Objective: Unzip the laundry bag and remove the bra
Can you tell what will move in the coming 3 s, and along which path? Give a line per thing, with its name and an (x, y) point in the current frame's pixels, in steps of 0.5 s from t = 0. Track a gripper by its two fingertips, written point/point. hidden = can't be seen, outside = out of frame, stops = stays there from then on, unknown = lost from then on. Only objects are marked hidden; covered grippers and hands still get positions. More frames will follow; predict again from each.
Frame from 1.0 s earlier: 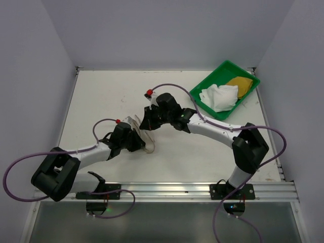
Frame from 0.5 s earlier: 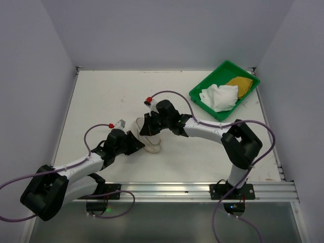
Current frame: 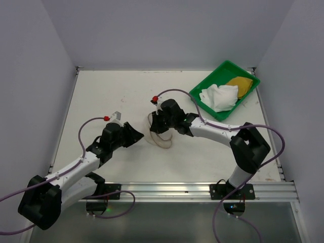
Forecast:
robot's left gripper: (138, 137)/(143, 135) (134, 140)/(138, 137) (126, 126)/(134, 123) (107, 122)/(123, 117) (78, 124)/(97, 118) (75, 129)/(94, 123) (75, 128)/(94, 122)
robot's right gripper: (151, 129)/(151, 129) (147, 140)/(150, 139) (142, 130)/(156, 124) (208, 102)/(227, 105) (241, 123)/(260, 126) (236, 129)/(255, 132) (235, 129)/(255, 132)

